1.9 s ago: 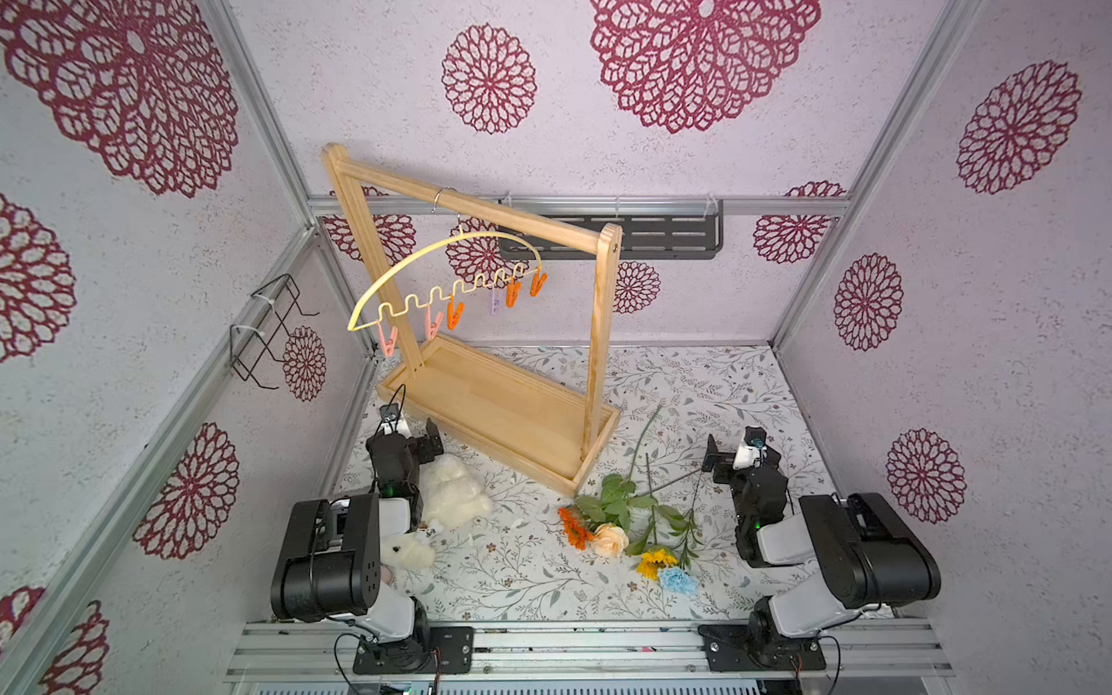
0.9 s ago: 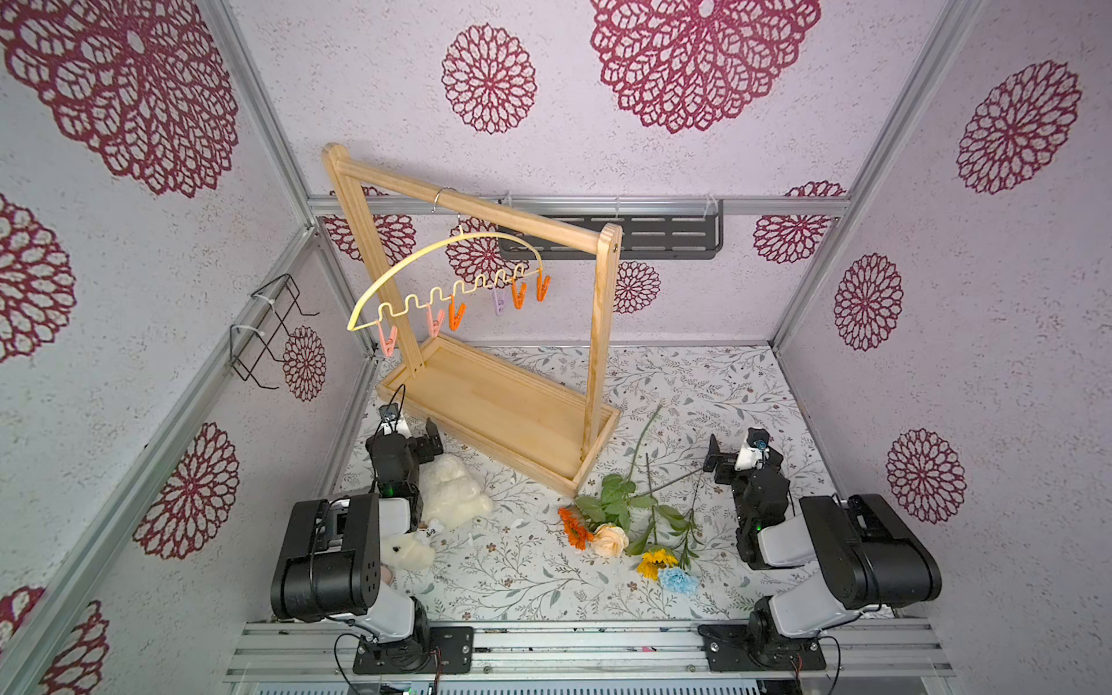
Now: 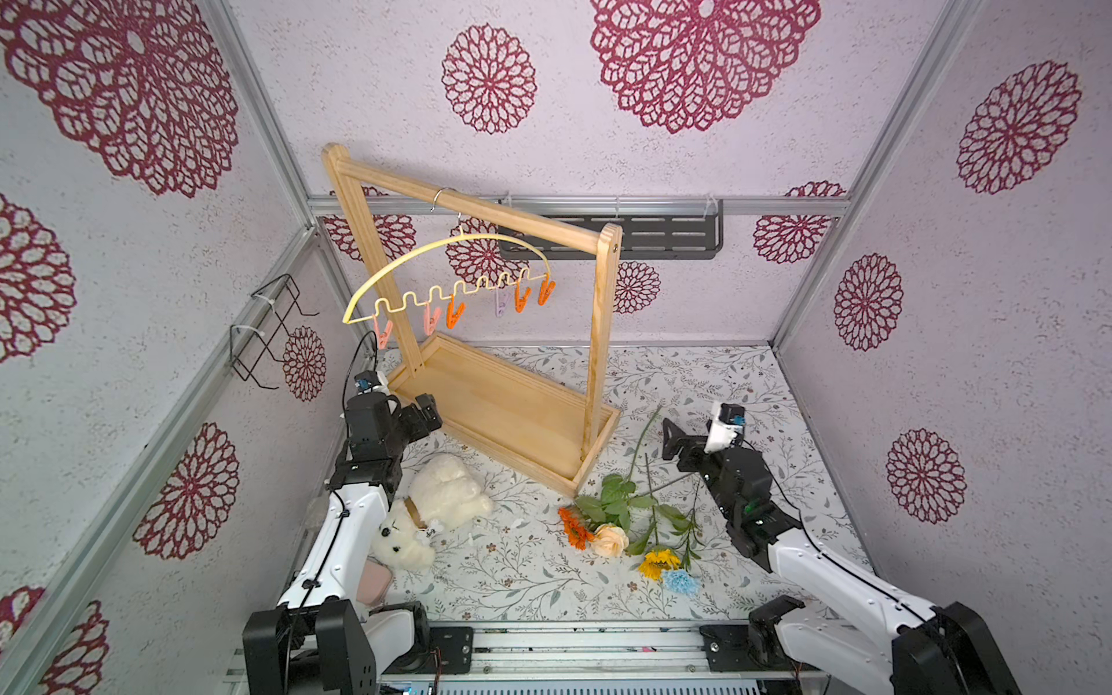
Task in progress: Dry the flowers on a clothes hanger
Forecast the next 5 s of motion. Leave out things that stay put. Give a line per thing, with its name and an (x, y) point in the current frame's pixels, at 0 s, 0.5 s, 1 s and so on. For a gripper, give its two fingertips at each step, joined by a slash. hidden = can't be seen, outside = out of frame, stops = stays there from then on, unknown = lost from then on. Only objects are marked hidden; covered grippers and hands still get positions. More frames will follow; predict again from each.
wooden clothes rack: (487, 344) (487, 344) (487, 344) (500, 337) (529, 334) (556, 332) stops
yellow hanger with clothespins: (448, 281) (448, 280) (448, 280) (466, 276) (500, 280) (532, 283) stops
robot's left gripper: (390, 417)/(431, 399) (380, 443)/(421, 420) (375, 456)/(415, 430) (375, 456)/(414, 430) (365, 464)/(404, 434) (366, 469)/(403, 438) (373, 451)/(417, 427) (342, 455)/(387, 423) (376, 436)/(425, 414) (464, 441)/(512, 435) (508, 418)/(556, 418)
robot's right gripper: (666, 421)/(707, 423) (577, 402)/(620, 395) (580, 387)/(612, 386) (603, 373)/(632, 374) (639, 371)/(674, 374) (665, 371)/(700, 374) (678, 414)/(718, 428) (697, 505)/(724, 522) (705, 511)/(720, 520) (708, 514)/(712, 517) (715, 492)/(716, 493)

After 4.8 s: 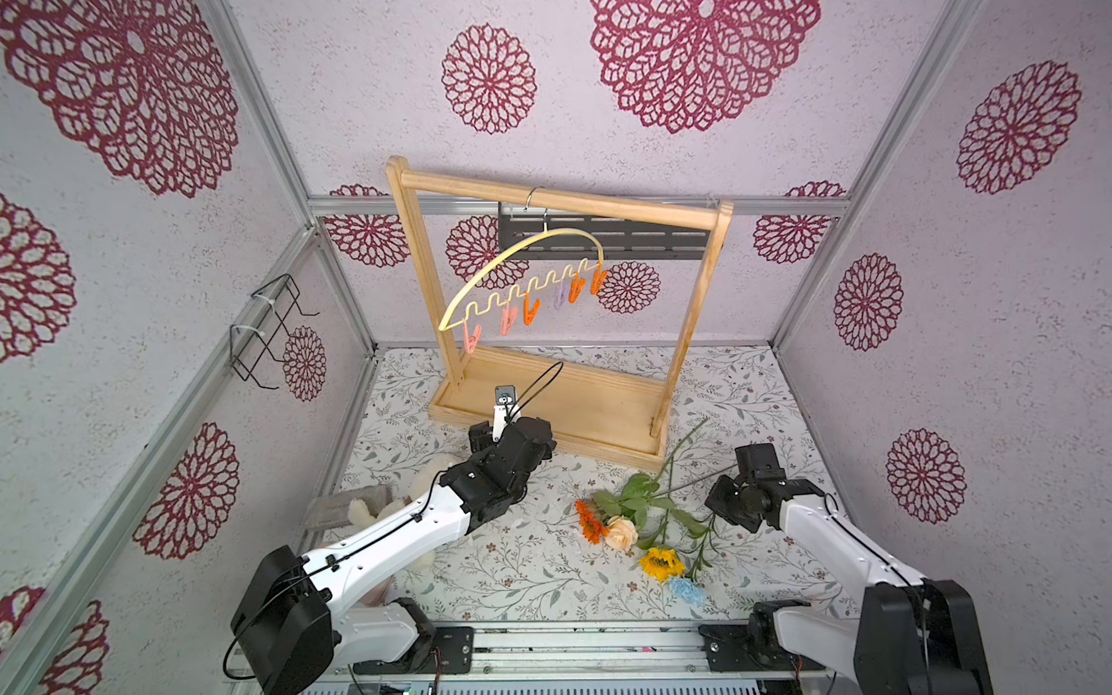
blue flower: (700, 558) (714, 547) (727, 536) (759, 523) (733, 466) (711, 455) (668, 451) (619, 450) (602, 447) stops
robot's left gripper: (489, 425)/(537, 422) (543, 397)/(589, 404) (550, 400)/(597, 412) (550, 398)/(597, 411) (548, 383)/(597, 394) (574, 368)/(618, 388) (571, 342)/(606, 357) (571, 356)/(603, 370) (572, 371)/(598, 383) (583, 386)/(599, 395) (588, 388)/(596, 393)
robot's right gripper: (714, 506)/(715, 507) (715, 479)/(716, 480) (754, 478)/(755, 479) (808, 481)/(809, 482) (759, 403)/(760, 404) (725, 410)/(726, 409) (668, 419)/(668, 418) (593, 424)/(593, 424) (590, 409)/(590, 408) stops

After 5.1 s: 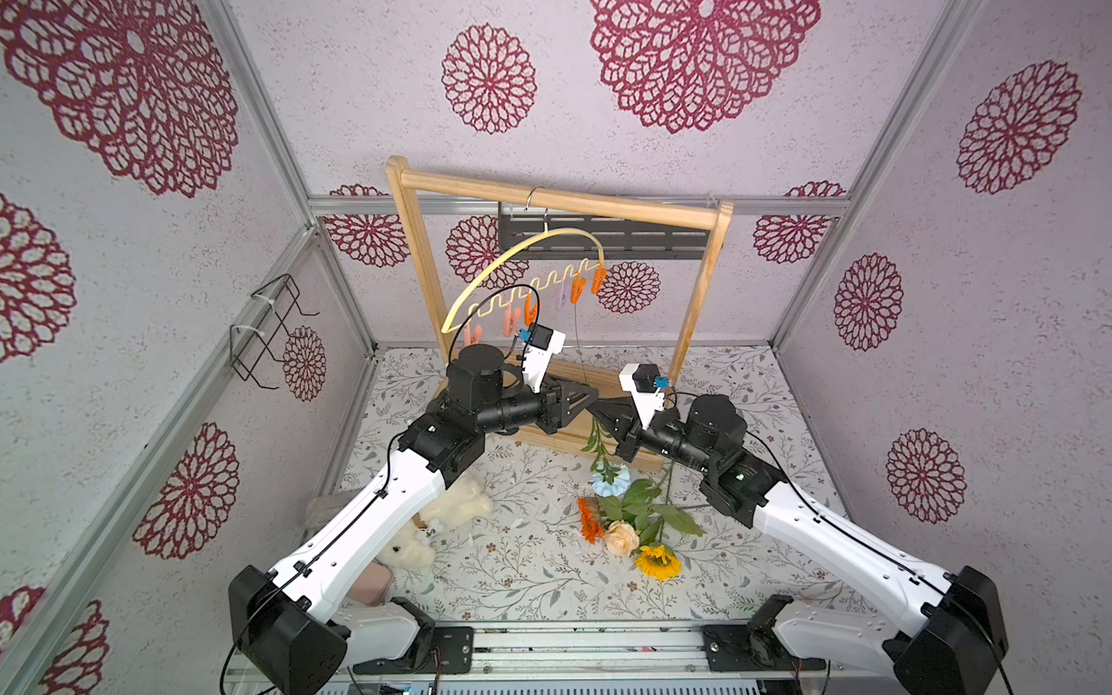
blue flower: (599, 443) (570, 433) (533, 425) (468, 423) (420, 413) (437, 382) (456, 372) (469, 374) (487, 379) stops
robot's left gripper: (588, 388)/(597, 393) (592, 389)/(593, 390) (514, 382)/(515, 382) (439, 397)/(441, 397) (390, 366)/(391, 365) (402, 336)/(403, 335) (419, 331)/(420, 330) (431, 330)/(432, 330) (452, 333)/(453, 332) stops
robot's right gripper: (587, 404)/(587, 403) (587, 408)/(593, 399) (591, 400)/(605, 382) (561, 360)/(583, 348) (572, 321)/(591, 315) (552, 307)/(571, 299) (551, 288)/(567, 281) (553, 286)/(562, 282) (550, 299)/(563, 294) stops

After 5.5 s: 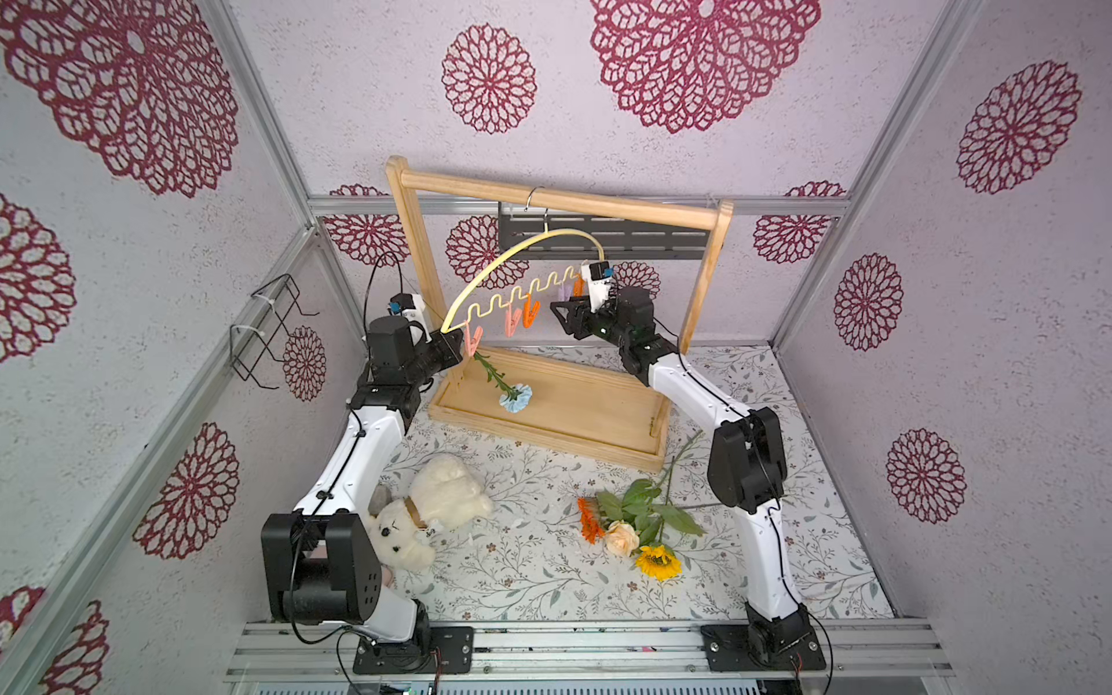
blue flower: (493, 375) (505, 373) (517, 371) (528, 368) (535, 364) (542, 360) (549, 356) (554, 354) (558, 352) stops
robot's left gripper: (460, 333)/(461, 333) (461, 336)/(462, 335) (483, 338)/(484, 337) (493, 329)/(495, 329) (497, 321)/(498, 320) (505, 323)/(506, 322) (515, 316)/(515, 316) (519, 315)/(519, 315) (523, 312)/(524, 312) stops
robot's right gripper: (553, 303)/(568, 298) (567, 305)/(584, 298) (587, 294)/(607, 287) (578, 280)/(599, 272) (575, 286)/(594, 279) (570, 286)/(586, 279) (566, 289)/(582, 281) (567, 289)/(580, 282) (567, 288)/(581, 281) (569, 287)/(582, 280) (575, 285)/(590, 278)

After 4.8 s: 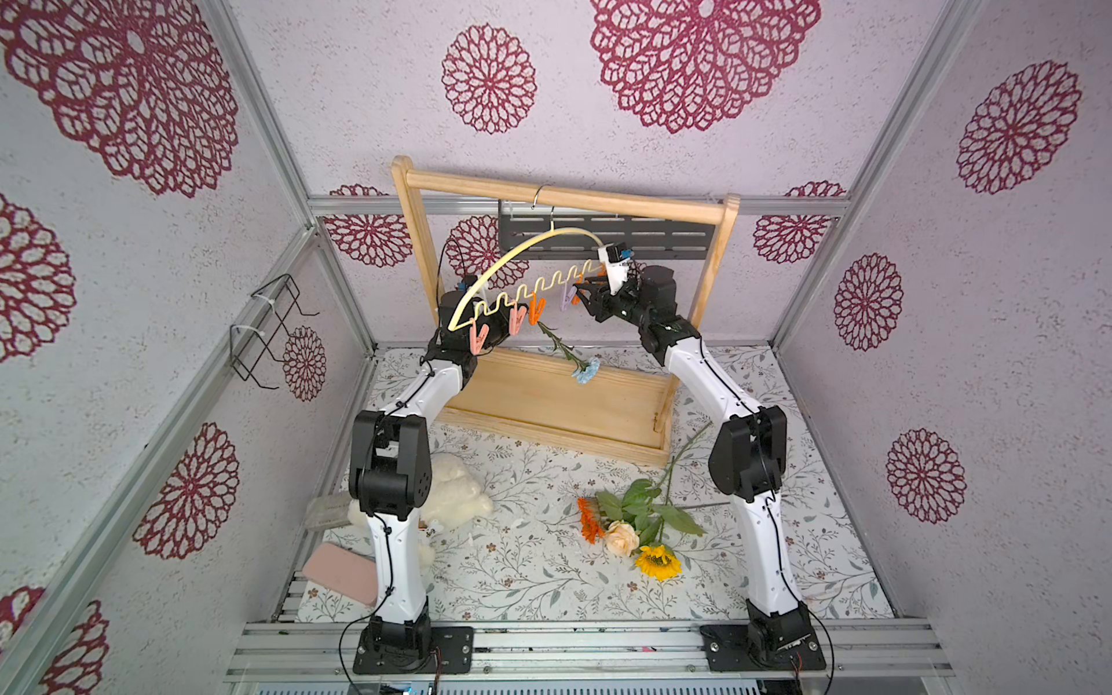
blue flower: (563, 349) (566, 348) (570, 349) (572, 348) (572, 348) (572, 348) (572, 348) (572, 348) (573, 348) (576, 341) (582, 332)

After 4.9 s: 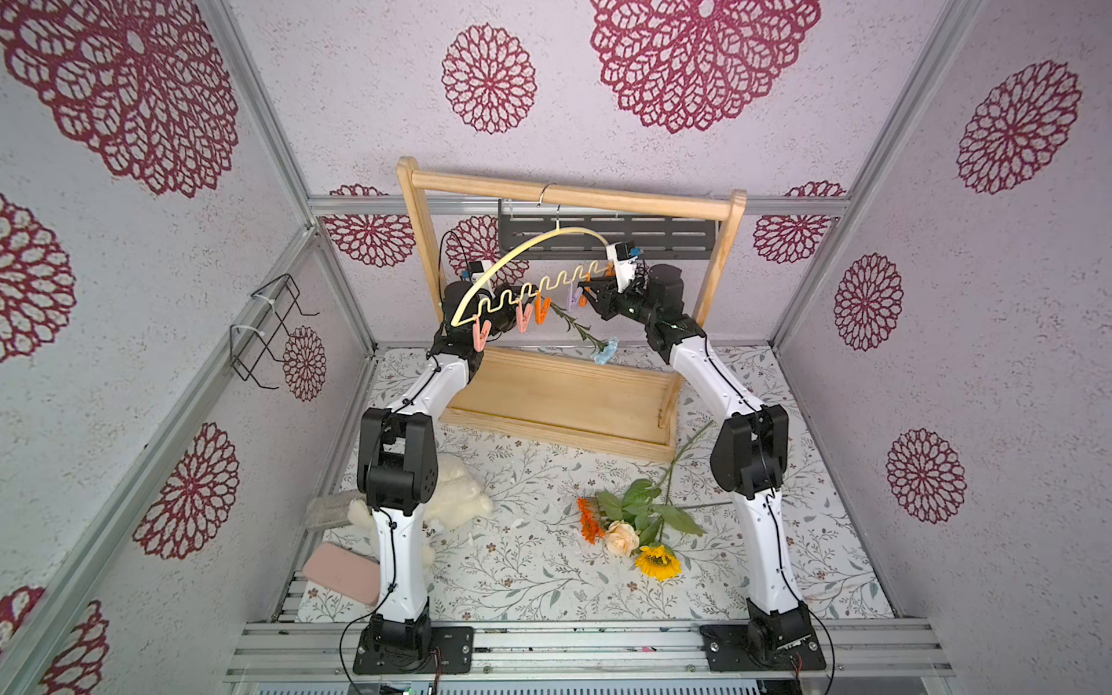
blue flower: (580, 332) (588, 332) (593, 334) (598, 337) (599, 334) (604, 334) (581, 313) (586, 327) stops
robot's left gripper: (537, 289)/(537, 289) (545, 293)/(545, 292) (547, 290)/(548, 289) (551, 293)/(552, 292) (552, 286)/(552, 285) (554, 288)/(555, 287) (553, 293)/(557, 283) (543, 318)/(549, 303) (536, 327)/(545, 314) (524, 352)/(535, 339) (510, 381)/(525, 369)
robot's right gripper: (581, 283)/(588, 280) (579, 288)/(584, 285) (578, 290)/(582, 288) (578, 292)/(581, 289) (577, 294)/(583, 290) (576, 297)/(585, 291) (579, 299)/(592, 292) (598, 319)/(613, 313) (621, 370)/(638, 360) (655, 432)/(680, 436) (668, 480)/(685, 490)

